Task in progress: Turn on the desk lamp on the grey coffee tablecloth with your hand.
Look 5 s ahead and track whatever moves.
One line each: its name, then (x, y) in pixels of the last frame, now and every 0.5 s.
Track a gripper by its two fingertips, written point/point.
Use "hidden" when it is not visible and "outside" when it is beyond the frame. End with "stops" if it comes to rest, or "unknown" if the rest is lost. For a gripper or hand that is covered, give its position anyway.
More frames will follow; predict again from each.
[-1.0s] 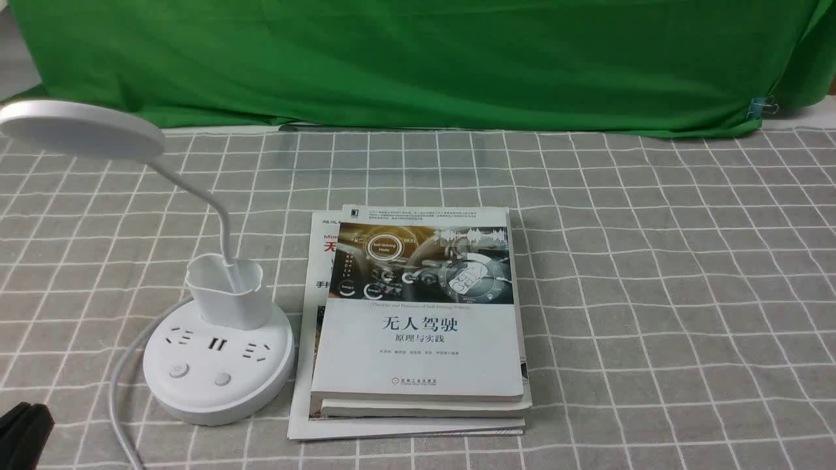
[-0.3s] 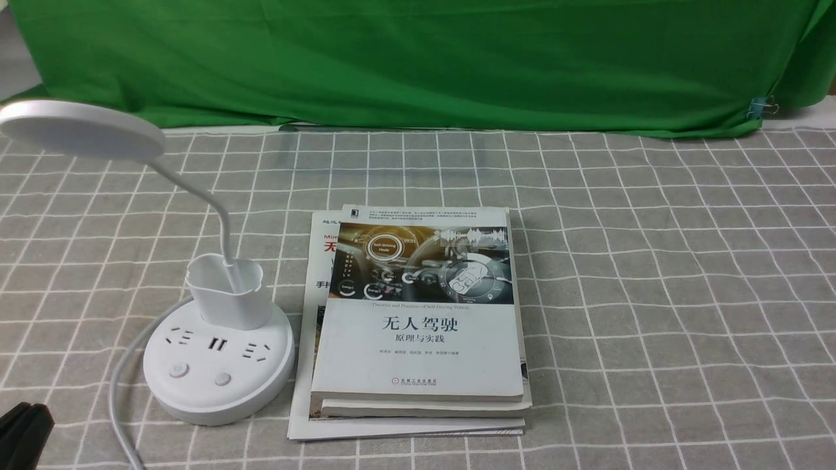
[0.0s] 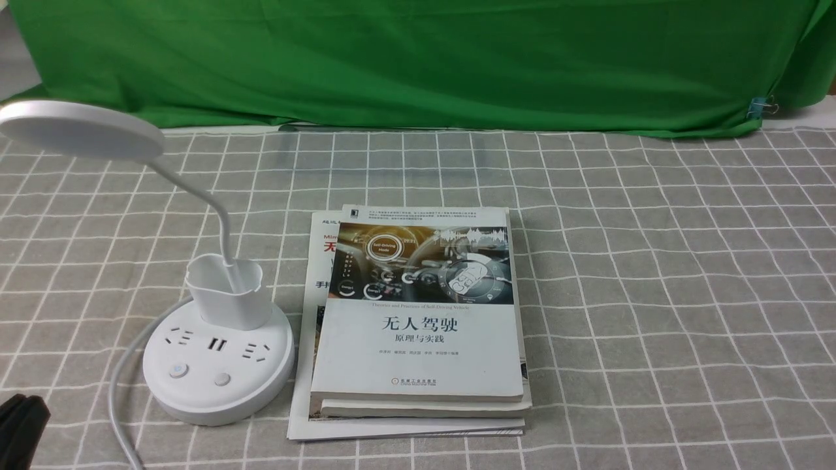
robot's left gripper: (29, 407)/(32, 407) outside outside (103, 337)/(105, 337) (169, 361)/(171, 361) (179, 360)/(181, 360) (186, 352)/(189, 352) (175, 350)/(177, 350) (237, 370)/(238, 370) (226, 366)/(228, 367) (227, 353)/(229, 354)

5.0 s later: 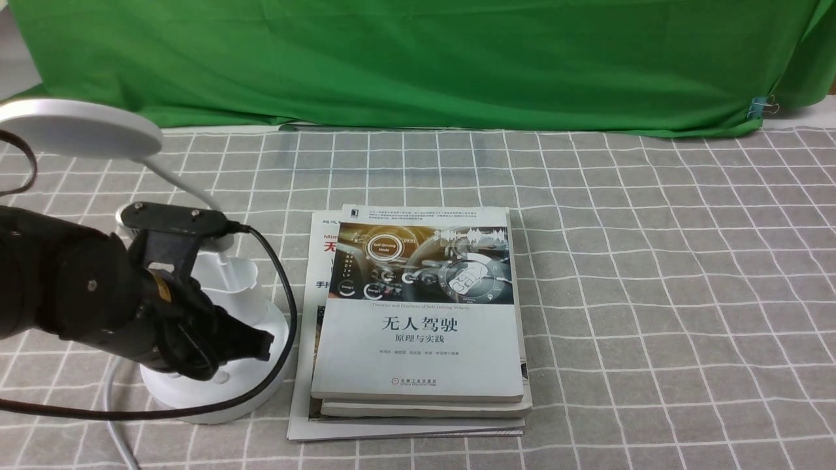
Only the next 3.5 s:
robot's left gripper: (227, 353)/(229, 354) (232, 361)/(234, 361) (144, 327)/(146, 328) outside/(3, 340) outside (54, 391)/(57, 392) (55, 426)/(58, 427) (55, 426)/(58, 427)

